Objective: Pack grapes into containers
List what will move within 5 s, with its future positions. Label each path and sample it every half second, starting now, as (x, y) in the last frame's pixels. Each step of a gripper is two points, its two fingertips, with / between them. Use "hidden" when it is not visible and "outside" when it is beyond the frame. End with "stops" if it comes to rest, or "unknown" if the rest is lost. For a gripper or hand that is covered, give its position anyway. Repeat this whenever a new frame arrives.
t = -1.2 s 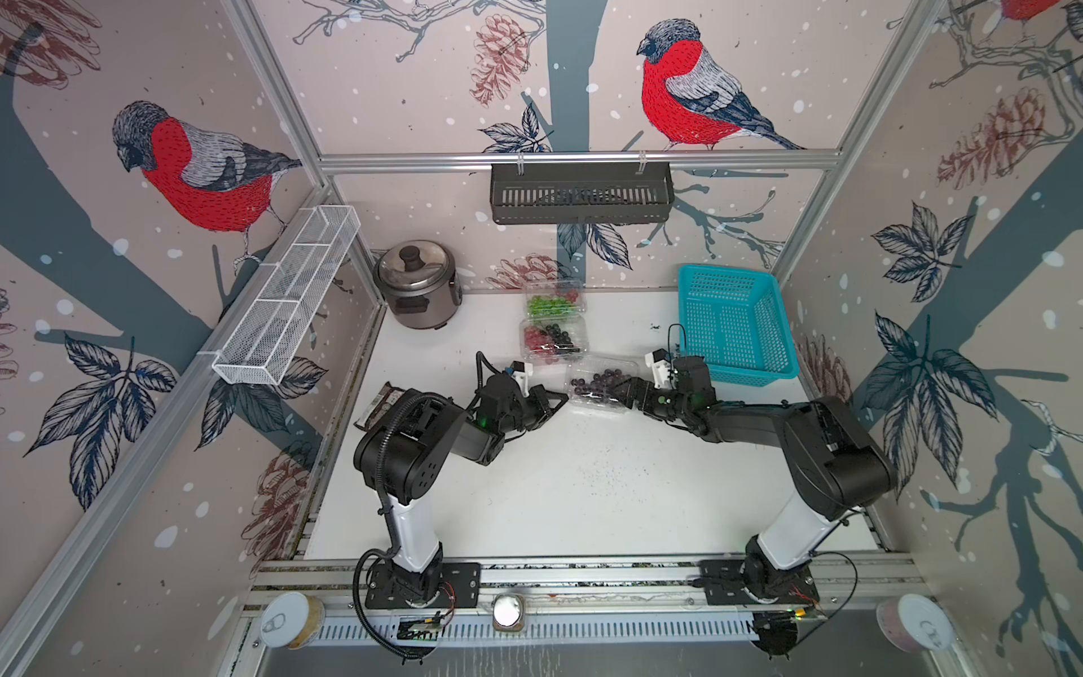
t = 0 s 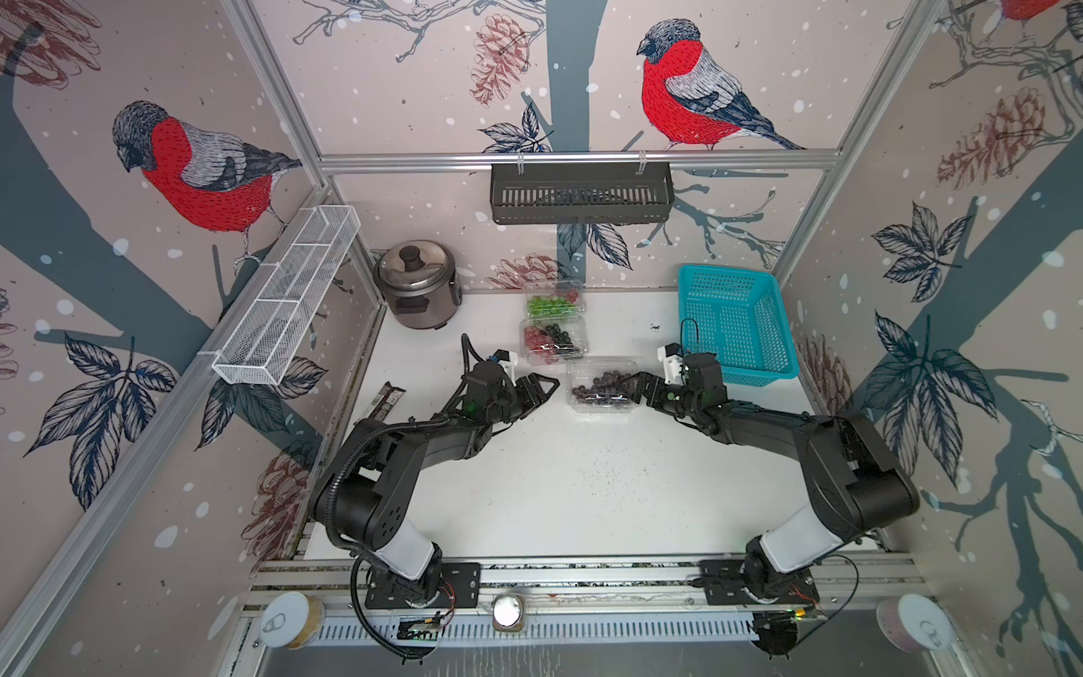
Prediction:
clear container of dark grapes: (604, 388) (588, 389) (573, 391) (558, 389) stops
robot's left gripper: (543, 394)/(558, 382) (529, 384)/(545, 368) (531, 384)/(546, 367) (518, 384)/(535, 362) (518, 384)/(535, 362) (528, 383)/(546, 362) (521, 381)/(540, 359) (505, 359)/(527, 337) (518, 338)/(537, 317) stops
robot's right gripper: (619, 384)/(644, 393) (601, 372)/(630, 378) (576, 382)/(607, 385) (564, 378)/(594, 382) (559, 377)/(589, 381) (566, 374)/(596, 379) (573, 371)/(602, 377) (587, 346)/(615, 353) (577, 338)/(604, 345) (573, 339)/(598, 347) (567, 338)/(591, 345)

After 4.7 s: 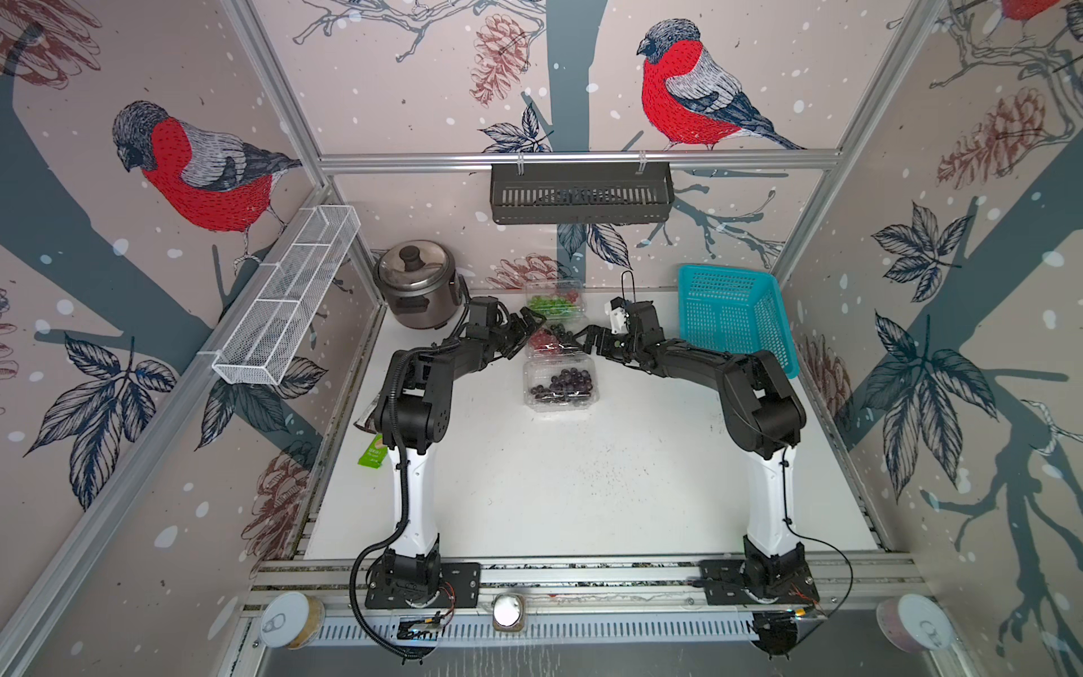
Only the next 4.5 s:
robot's left gripper: (527, 339)/(545, 318) (523, 339)/(542, 318) (523, 341)/(541, 319) (516, 340)/(537, 320) (487, 350)/(516, 333) (412, 373)/(450, 354) (392, 392)/(430, 375) (401, 389)/(442, 376) (404, 401)/(445, 389) (403, 390)/(445, 378)
robot's right gripper: (572, 339)/(596, 347) (566, 338)/(590, 345) (564, 339)/(587, 347) (582, 334)/(605, 342) (628, 329)/(659, 336) (721, 366)/(763, 385) (728, 385)/(773, 401) (728, 383)/(775, 396) (737, 369)/(781, 386) (732, 374)/(777, 390)

